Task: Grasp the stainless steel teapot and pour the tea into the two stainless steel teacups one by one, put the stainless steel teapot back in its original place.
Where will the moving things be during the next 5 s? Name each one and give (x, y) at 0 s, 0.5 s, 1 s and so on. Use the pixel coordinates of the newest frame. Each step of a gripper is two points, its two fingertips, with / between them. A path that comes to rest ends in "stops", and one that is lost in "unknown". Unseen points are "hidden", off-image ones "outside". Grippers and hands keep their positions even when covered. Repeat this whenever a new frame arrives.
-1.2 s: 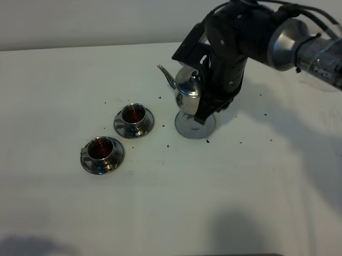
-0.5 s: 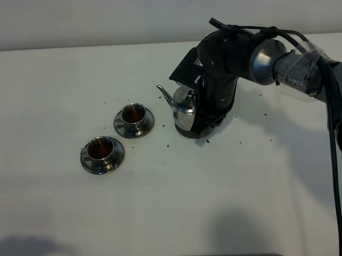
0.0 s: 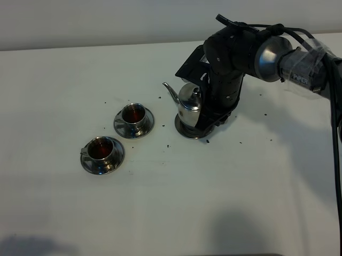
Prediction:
black robot gripper: (208, 118)/(213, 113) (206, 123)/(210, 118) (205, 124)/(210, 118) (202, 129)/(218, 114) (212, 127)/(234, 107) (309, 204)/(329, 182) outside outside outside outside outside

